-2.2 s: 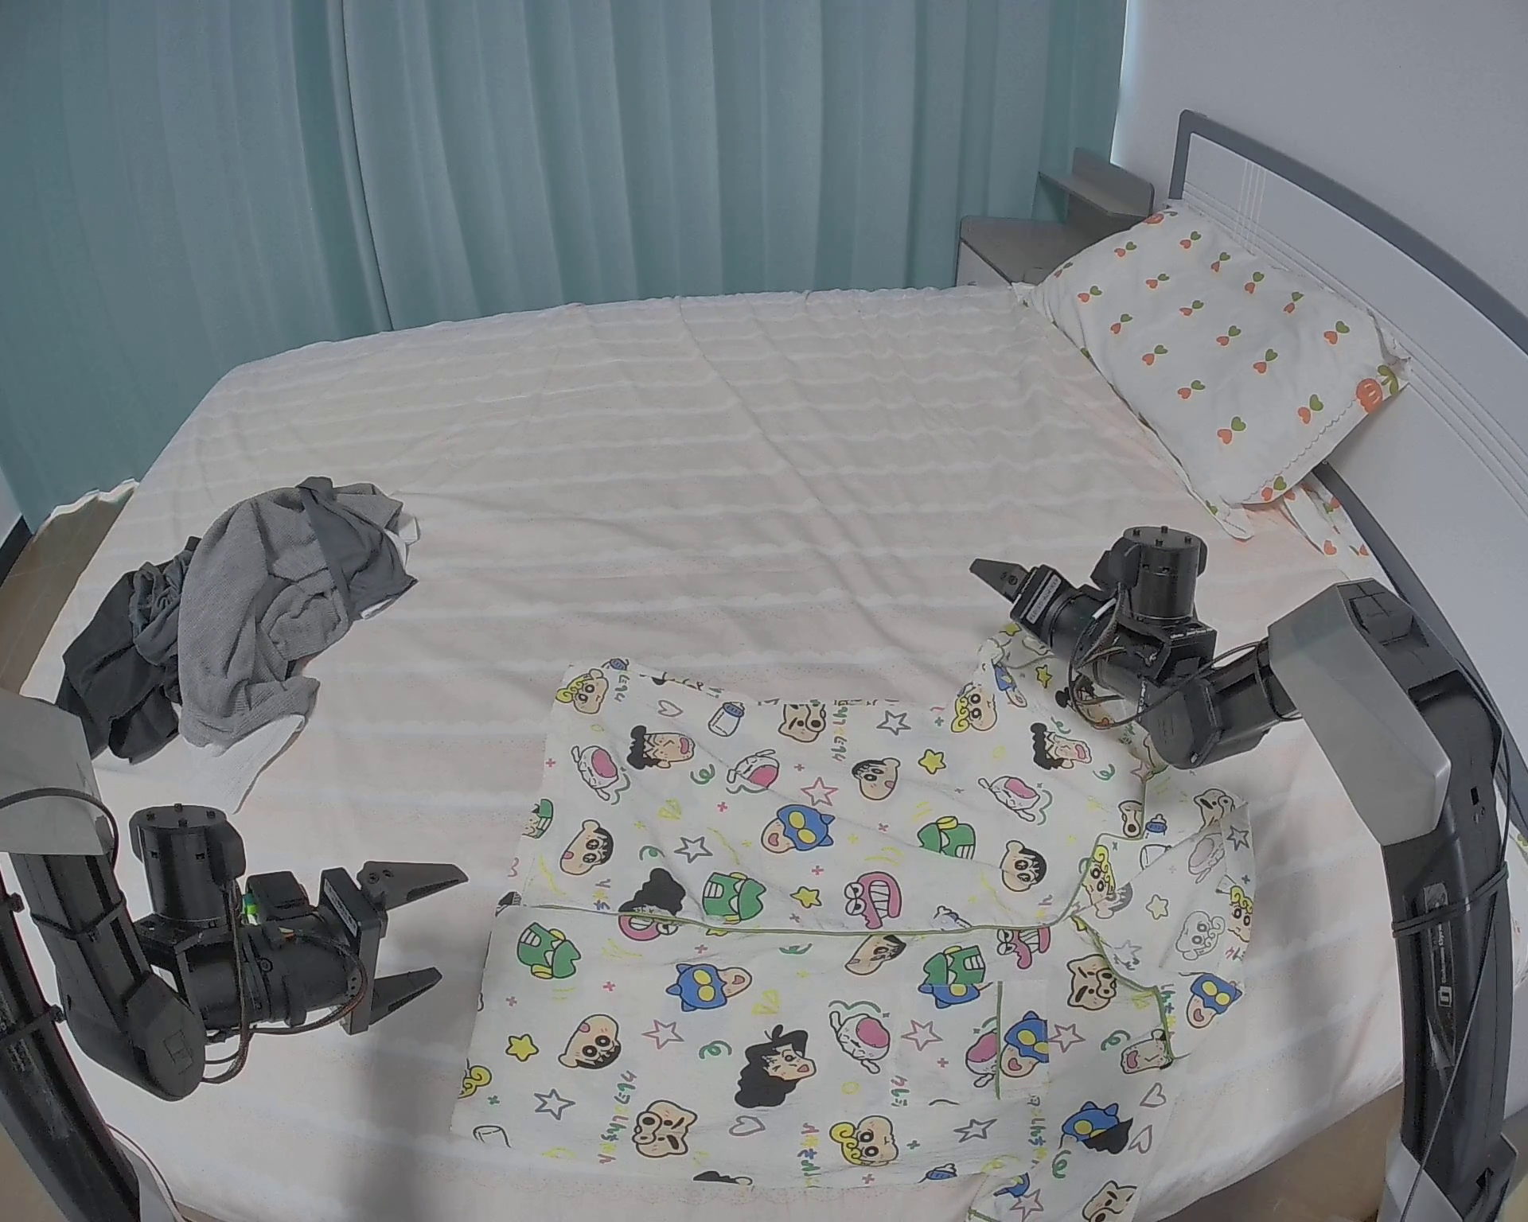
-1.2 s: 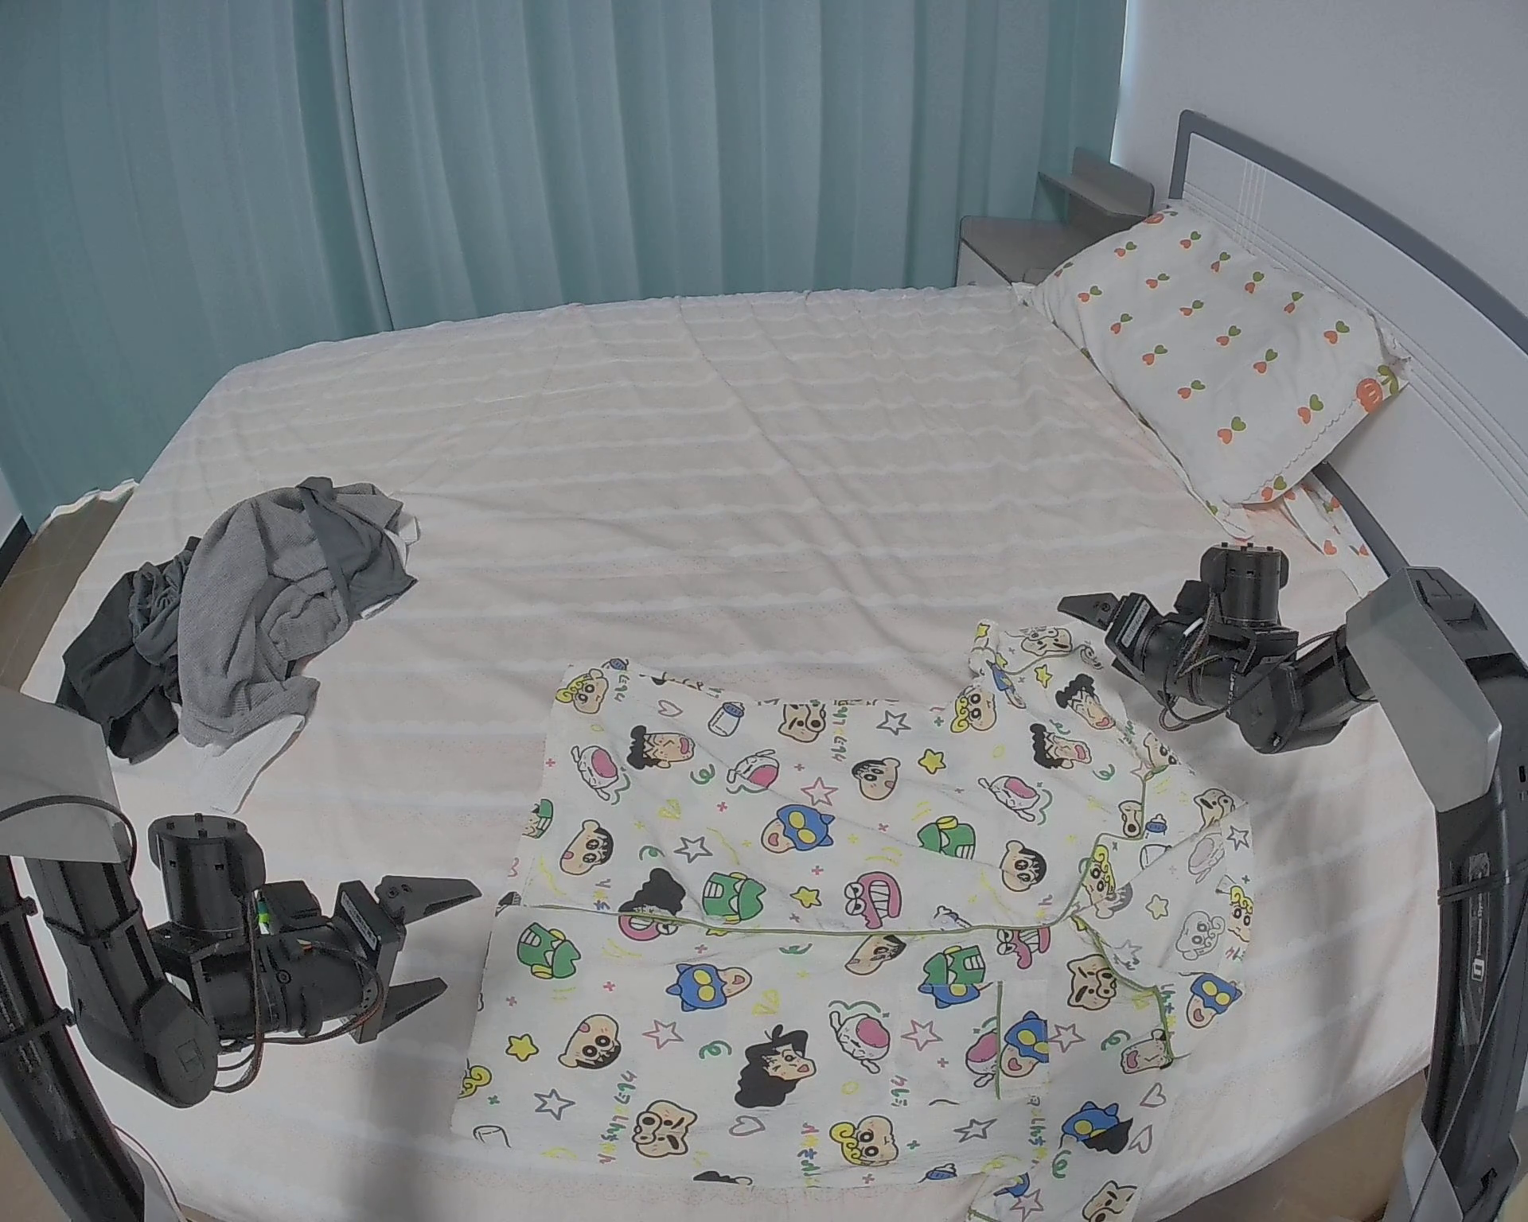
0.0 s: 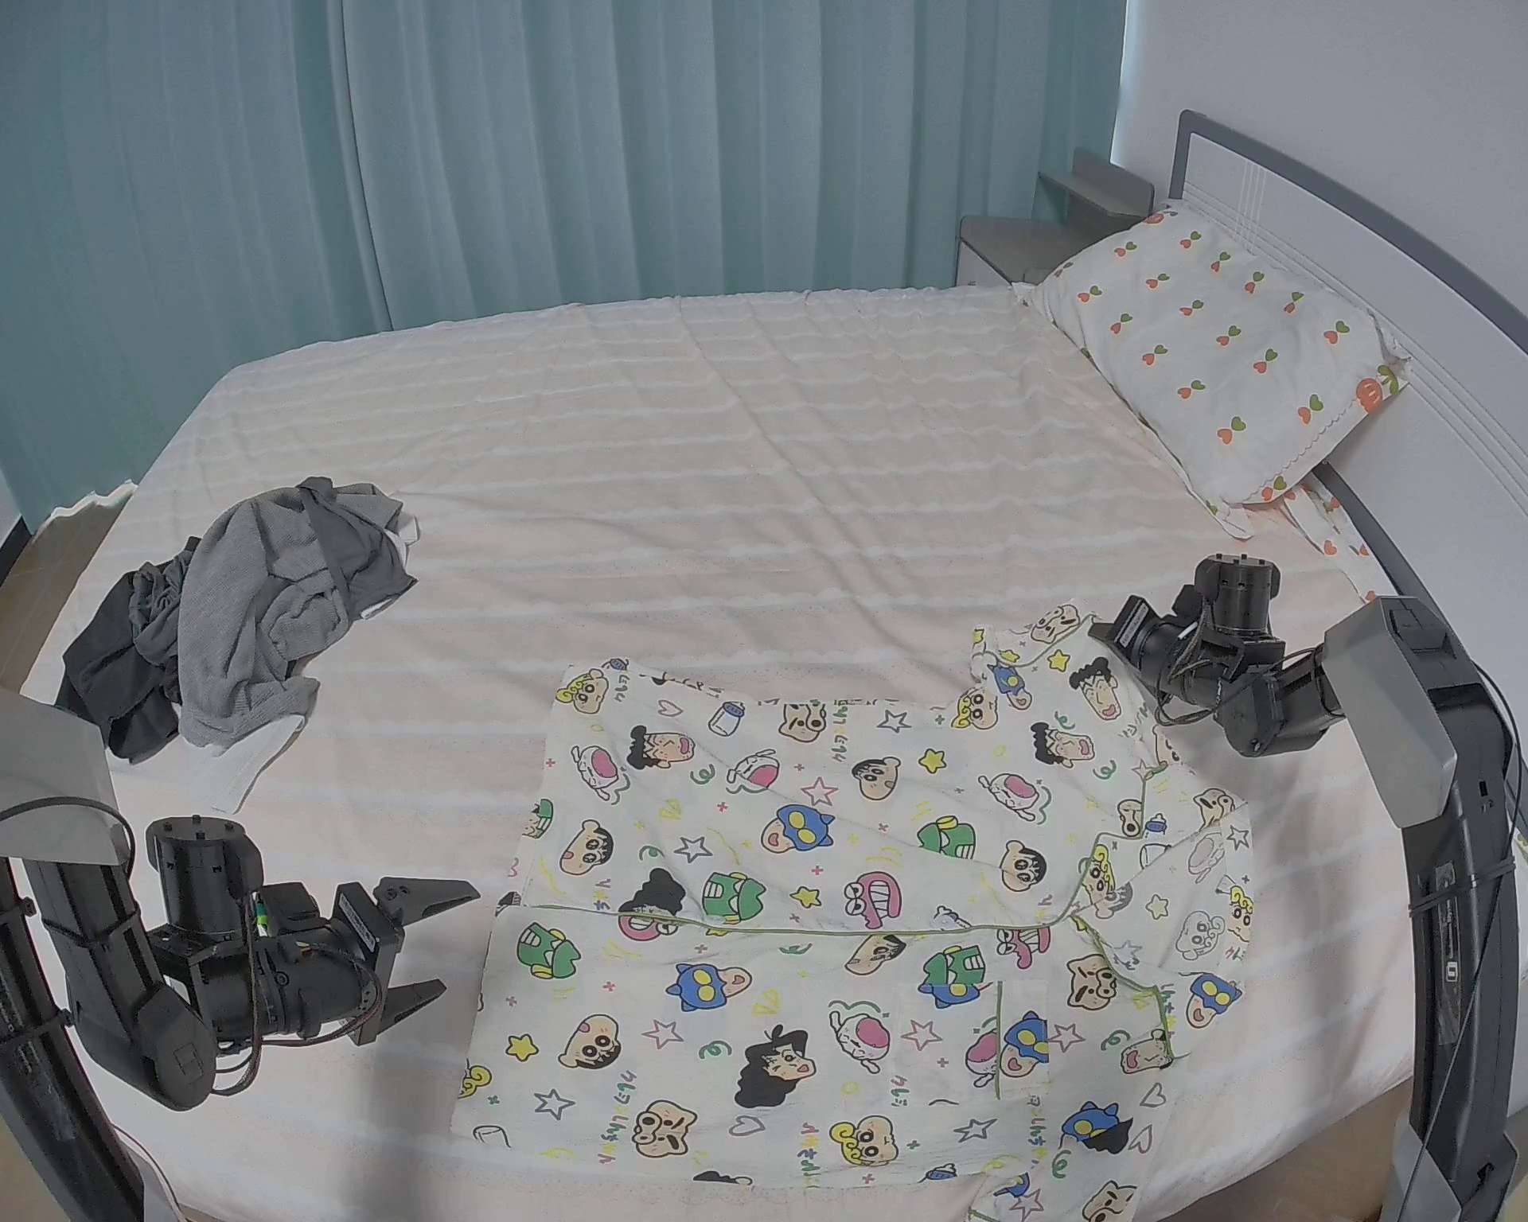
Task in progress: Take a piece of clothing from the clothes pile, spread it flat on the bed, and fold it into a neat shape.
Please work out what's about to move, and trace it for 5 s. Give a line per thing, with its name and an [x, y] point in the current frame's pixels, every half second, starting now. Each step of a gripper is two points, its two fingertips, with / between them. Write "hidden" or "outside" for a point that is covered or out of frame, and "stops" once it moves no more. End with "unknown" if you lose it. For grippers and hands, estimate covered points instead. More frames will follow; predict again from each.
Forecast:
robot's left gripper: [442, 984]/[473, 893] [442, 984]/[473, 893] [442, 962]/[471, 871] [482, 875]/[530, 791] [534, 819]/[614, 760] [543, 832]/[629, 783] [528, 847]/[611, 796] [538, 852]/[605, 808] [553, 835]/[556, 832] [533, 836]/[536, 834] [509, 834]/[513, 831]
robot's right gripper: [1095, 626]/[1097, 629] [1109, 618]/[1112, 621] [1110, 597]/[1157, 651] [1172, 625]/[1214, 685] [1234, 716]/[1262, 768] [1250, 736]/[1274, 789] [1247, 741]/[1271, 793] [1245, 744]/[1270, 796] stops

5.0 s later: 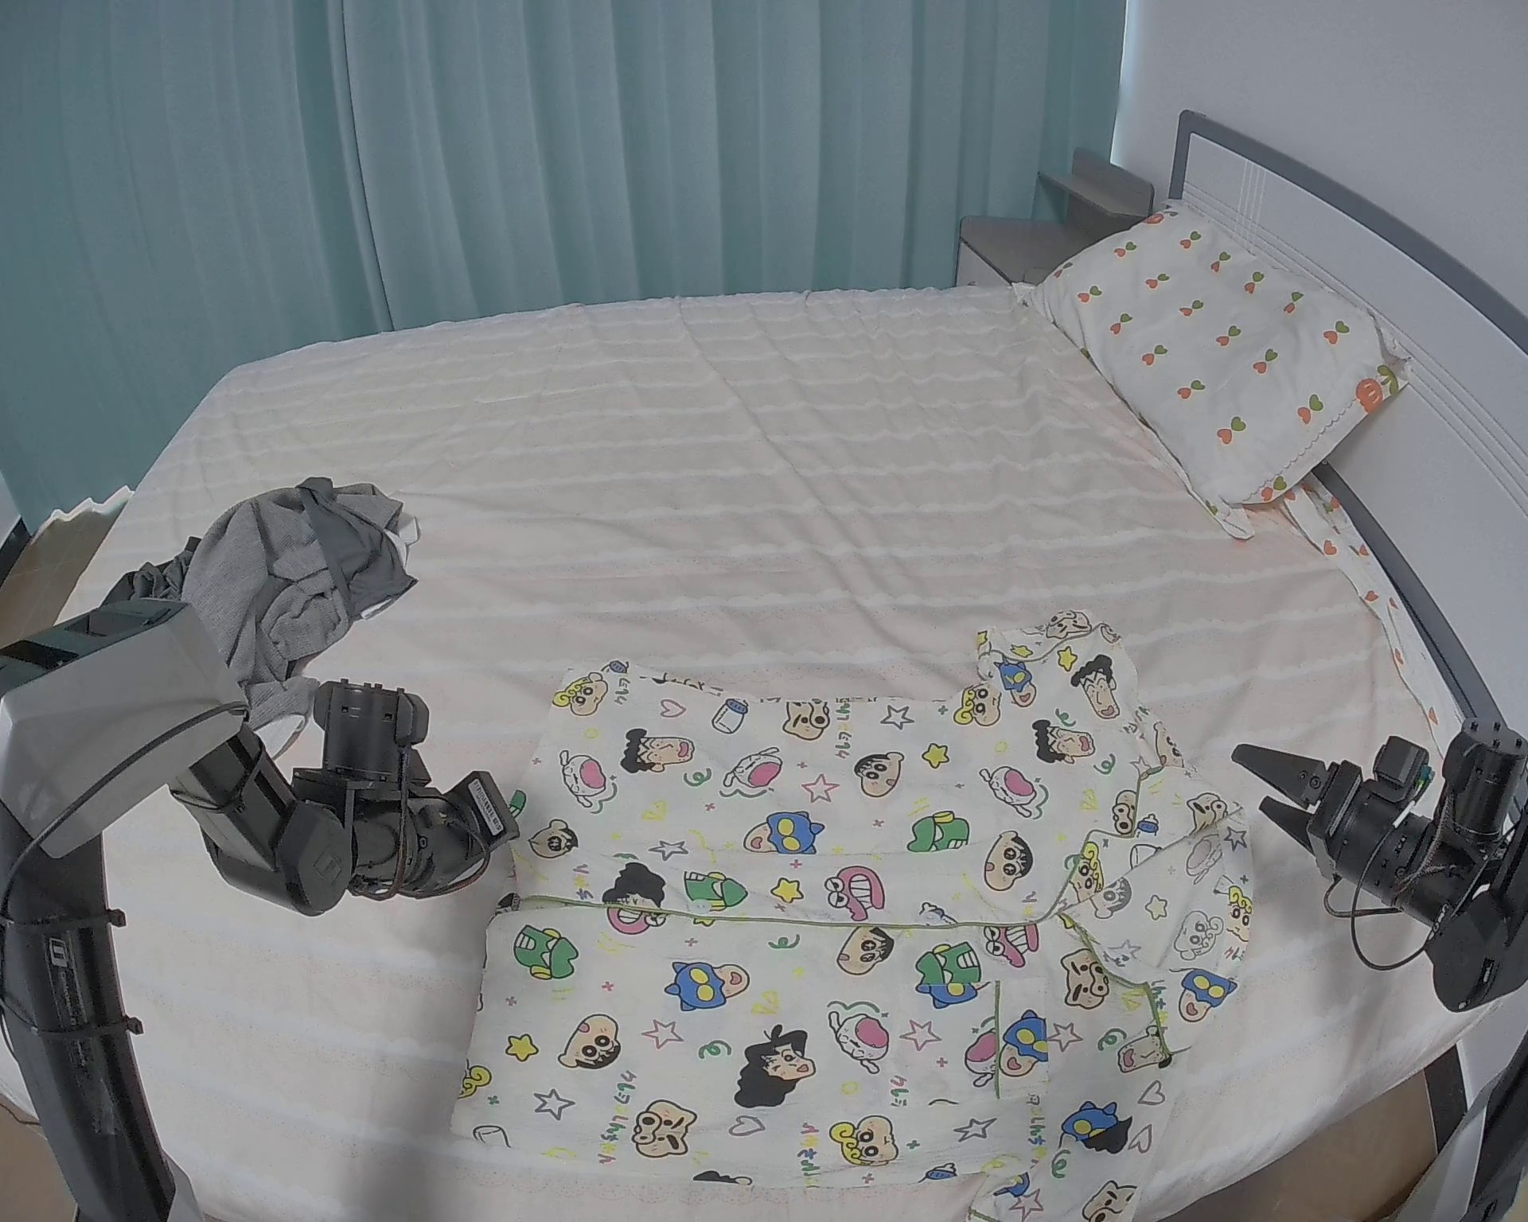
white cartoon-print shirt: [862, 921] [862, 921] [862, 921] [865, 872] [865, 817] [859, 760] stops
robot's left gripper: [509, 834]/[513, 831] [506, 840]/[518, 831] [455, 873]/[522, 799] [412, 975]/[459, 885] [412, 1004]/[459, 915] [421, 1016]/[472, 929] [461, 982]/[527, 891] [474, 977]/[544, 891] [471, 975]/[539, 889] [466, 981]/[534, 896] [466, 946]/[537, 863]
robot's right gripper: [1240, 752]/[1266, 804] [1239, 756]/[1265, 807] [1247, 778]/[1274, 827] [1218, 878]/[1256, 915] [1168, 1003]/[1219, 1010] [1119, 1045]/[1175, 1039] [1075, 1043]/[1145, 1031] [1036, 1026]/[1109, 1021] [1025, 1017]/[1099, 1012] [1066, 1019]/[1070, 1019] [1087, 1046]/[1090, 1046]

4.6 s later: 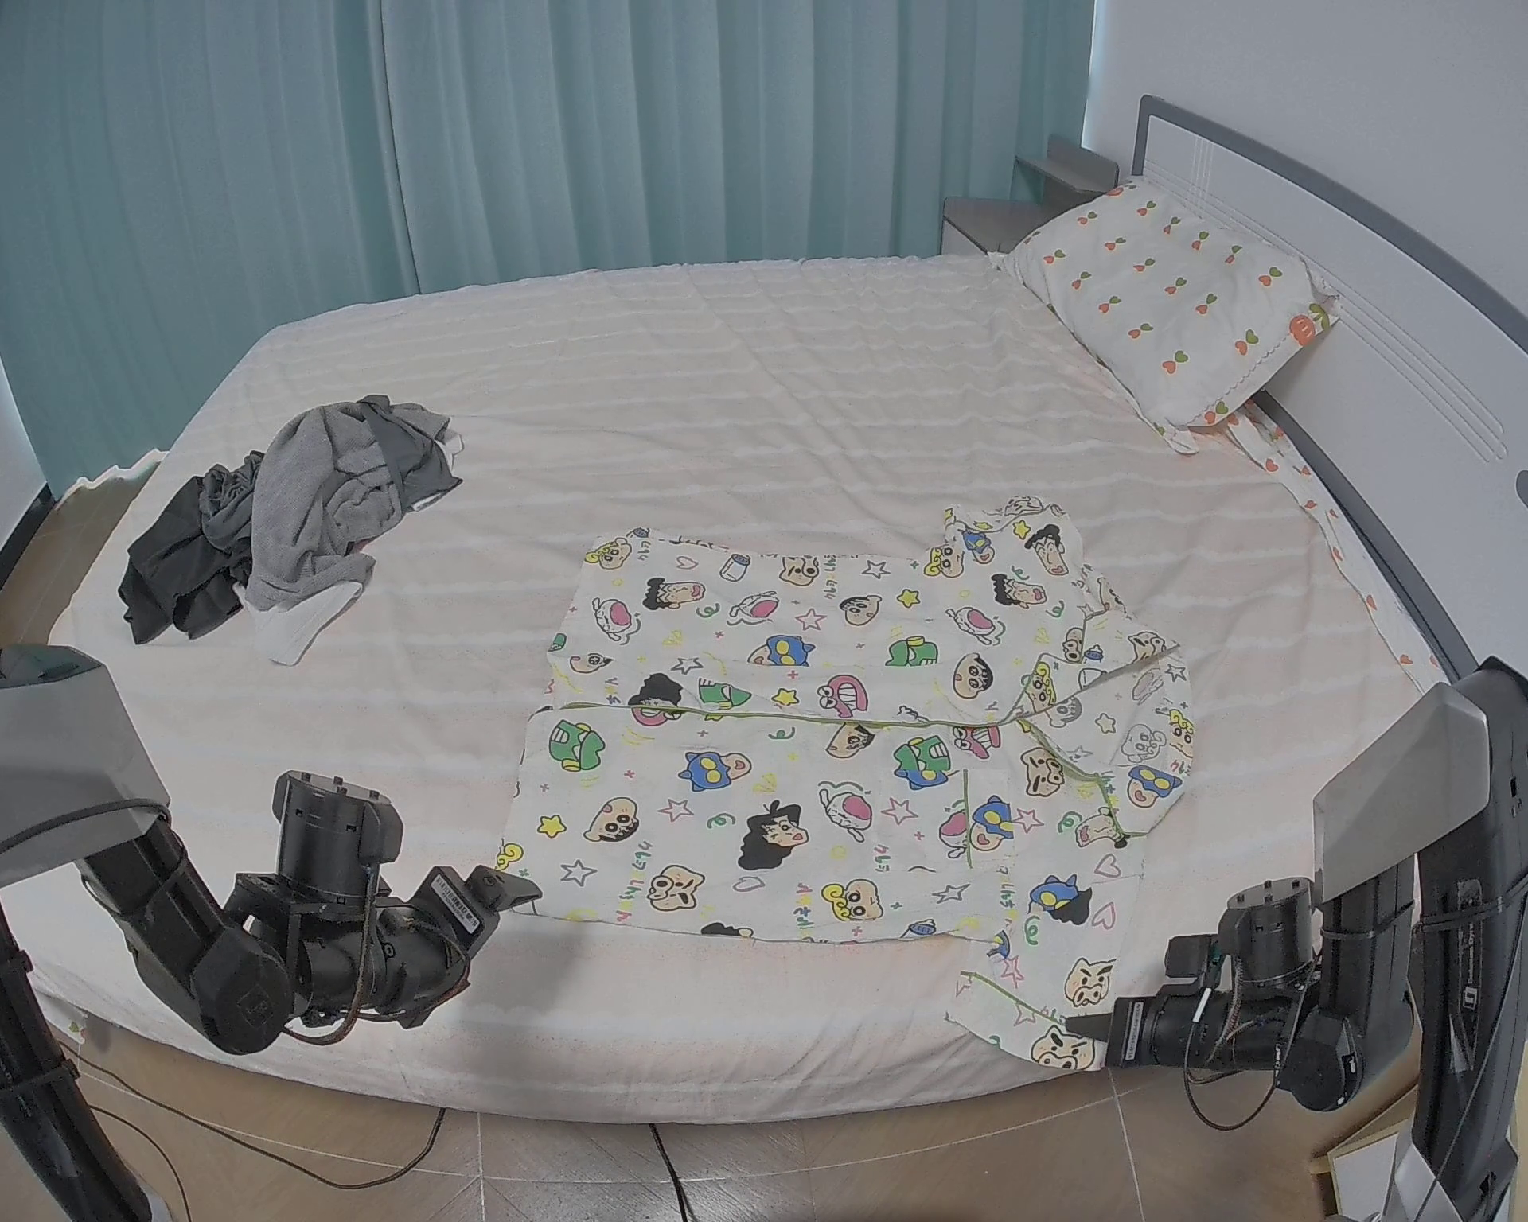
white cartoon-print shirt: [862, 749] [864, 751] [864, 752] [864, 752] [862, 754] [858, 758] [858, 774] [859, 792] [860, 807] [863, 800] [866, 768]
robot's left gripper: [467, 978]/[535, 893] [463, 941]/[538, 863] [483, 918]/[560, 843] [495, 912]/[572, 842] [529, 904]/[533, 901] [508, 926]/[513, 923] [490, 954]/[494, 950] [478, 989]/[483, 986] [483, 1011]/[488, 1008] [496, 956]/[501, 953] [517, 837]/[522, 833]
robot's right gripper: [1075, 1025]/[1079, 1025] [1093, 1042]/[1096, 1042] [1101, 1034]/[1104, 1034] [1101, 1034]/[1104, 1034] [1101, 1034]/[1104, 1034] [1110, 1029]/[1113, 1030] [1123, 1057]/[1126, 1057] [1136, 1093]/[1139, 1092] [1160, 1095]/[1163, 1094] [1172, 1027]/[1175, 1027] [1177, 878]/[1180, 879]

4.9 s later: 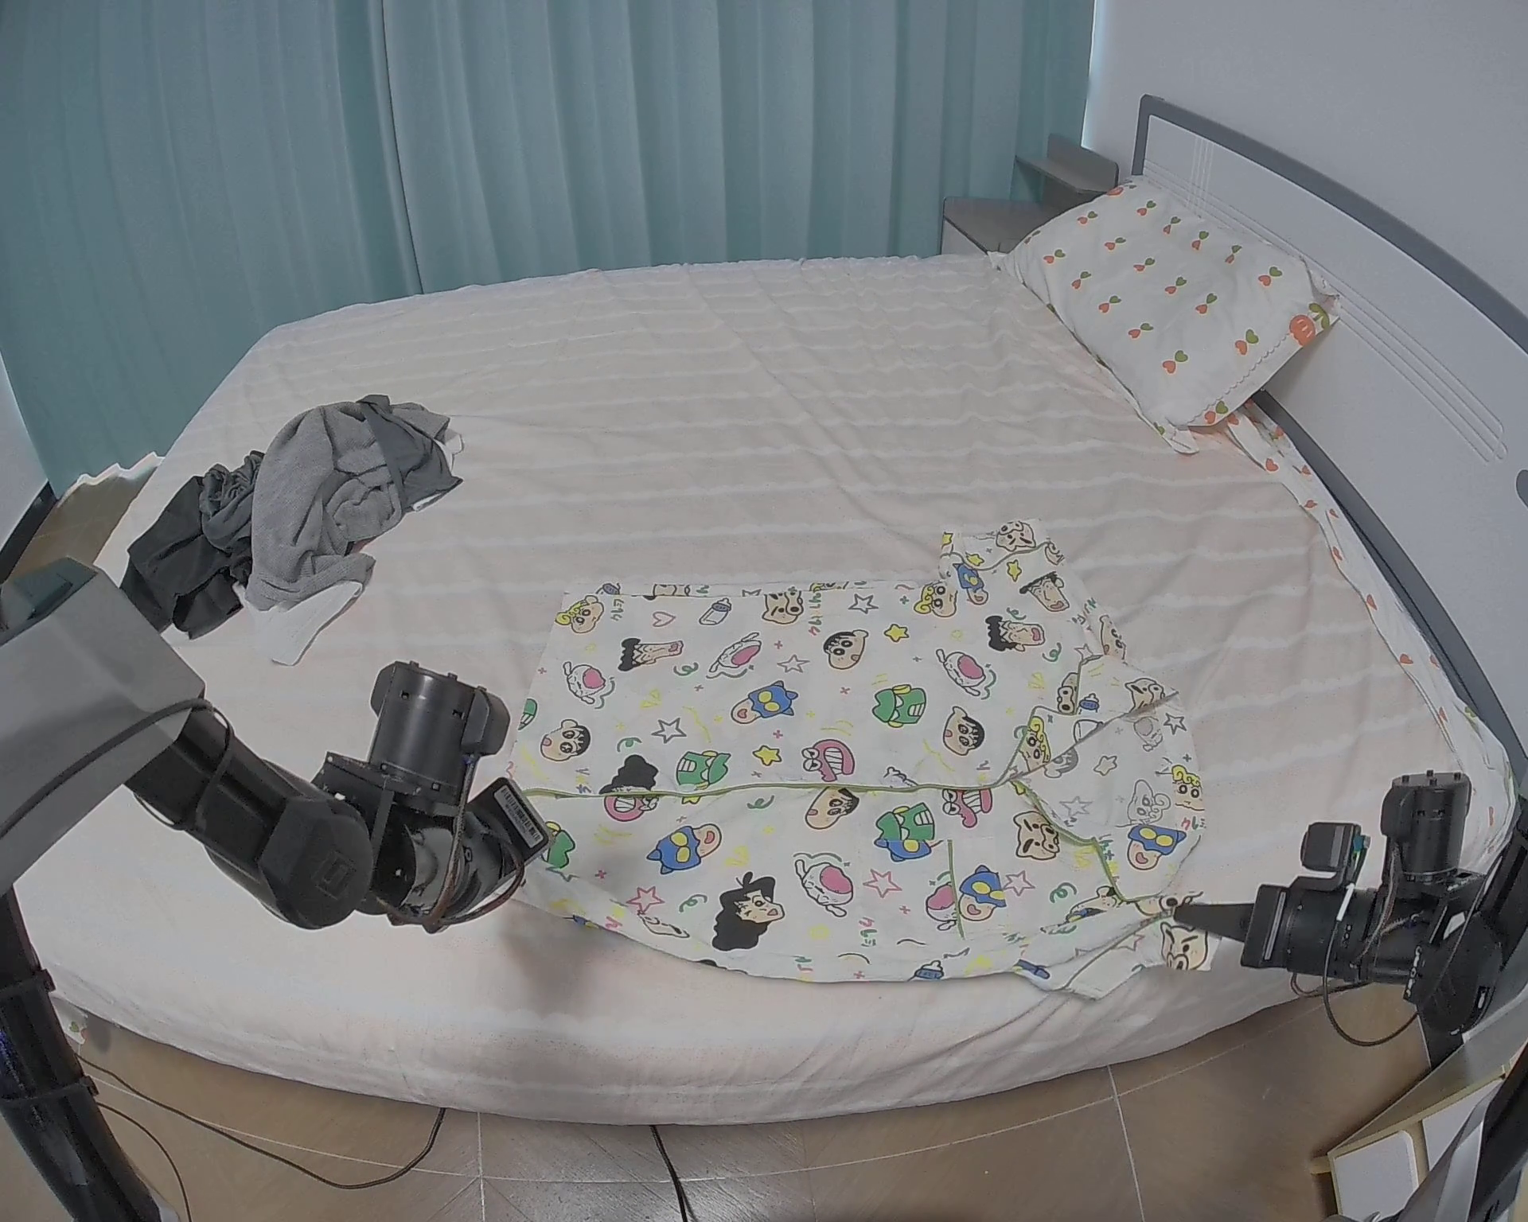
white cartoon-print shirt: [867, 771] [862, 755] [857, 739] stops
robot's left gripper: [513, 851]/[518, 847] [533, 792]/[537, 788] [538, 770]/[542, 766] [523, 785]/[555, 745] [491, 806]/[553, 722] [440, 796]/[492, 705] [382, 806]/[425, 708] [358, 828]/[392, 727] [368, 858]/[396, 754] [370, 880]/[398, 776] [372, 885]/[401, 781]
robot's right gripper: [1178, 900]/[1181, 900] [1165, 811]/[1168, 811] [1163, 776]/[1165, 777] [1161, 758]/[1164, 759] [1156, 730]/[1159, 732] [1142, 723]/[1145, 724] [1132, 715]/[1135, 717] [1135, 679]/[1185, 709] [1136, 709]/[1173, 775] [1090, 774]/[1133, 843] [1085, 764]/[1125, 828]

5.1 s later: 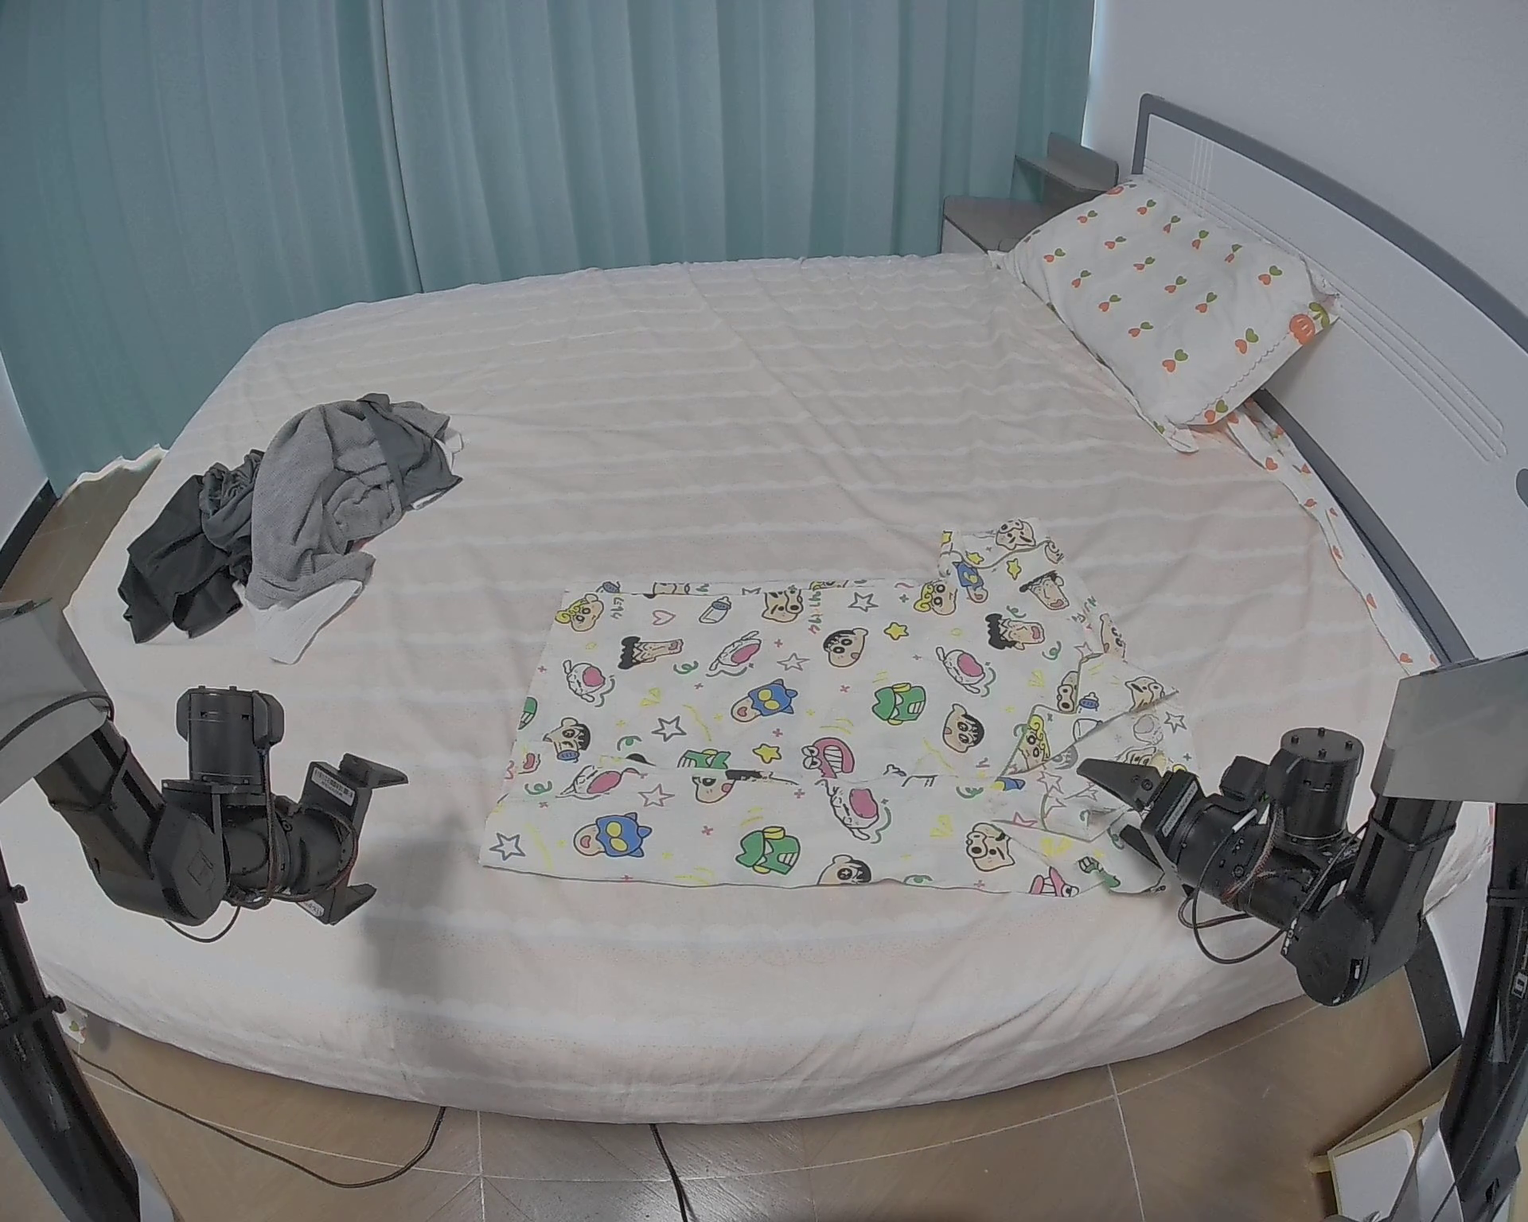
robot's right gripper: [1084, 771]/[1124, 833] [1083, 761]/[1121, 822] [1086, 740]/[1124, 802] [1080, 759]/[1118, 819] [1082, 762]/[1111, 808] [1100, 763]/[1102, 766] [1107, 750]/[1109, 753] [1105, 738]/[1107, 741] [1106, 744]/[1109, 749] [1080, 744]/[1127, 809] [1073, 736]/[1118, 799]

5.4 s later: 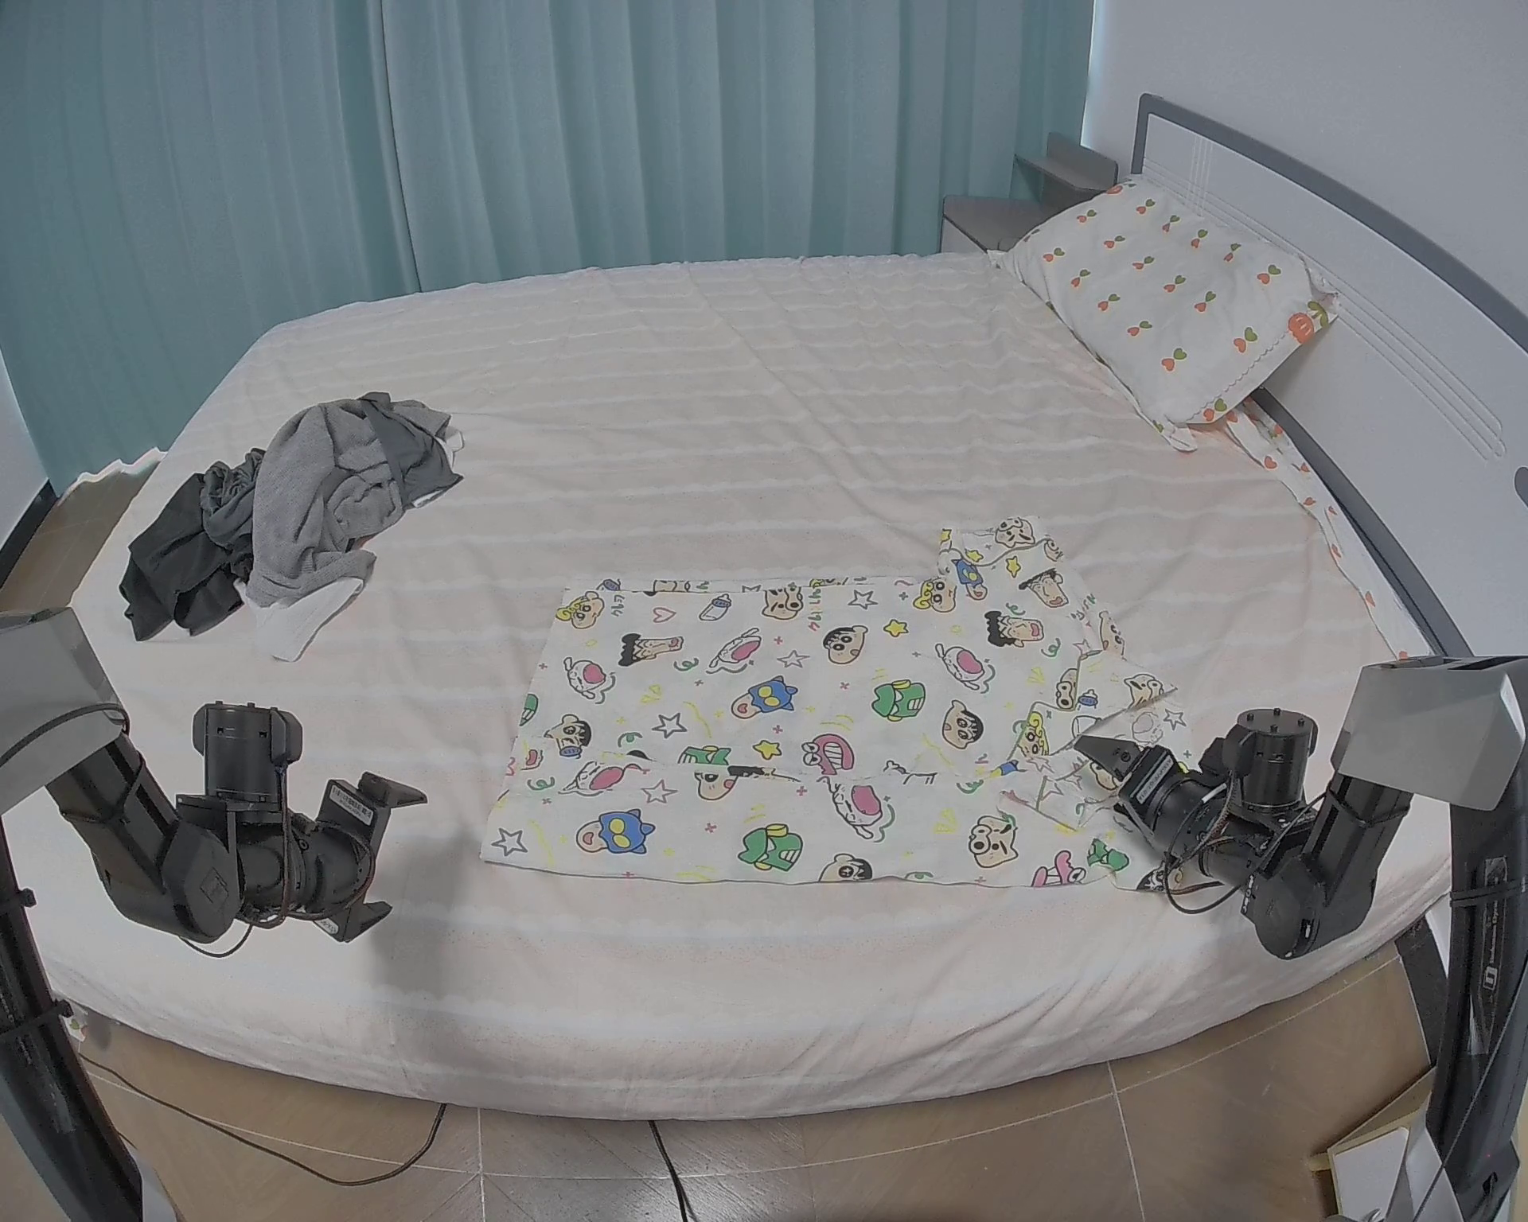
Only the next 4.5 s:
robot's left gripper: [387, 904]/[419, 802] [387, 904]/[419, 802] [386, 907]/[419, 805] [387, 903]/[417, 801] [388, 906]/[419, 804] [387, 908]/[418, 806] [387, 908]/[419, 806] [418, 915]/[445, 810] stops
robot's right gripper: [1080, 744]/[1125, 806] [1089, 753]/[1106, 776] [1110, 735]/[1113, 738] [1108, 773]/[1111, 777] [1113, 818]/[1117, 822] [1094, 833]/[1154, 899] [1136, 746]/[1190, 805] [1139, 799]/[1189, 838] [1124, 797]/[1174, 835] [1145, 824]/[1148, 826]

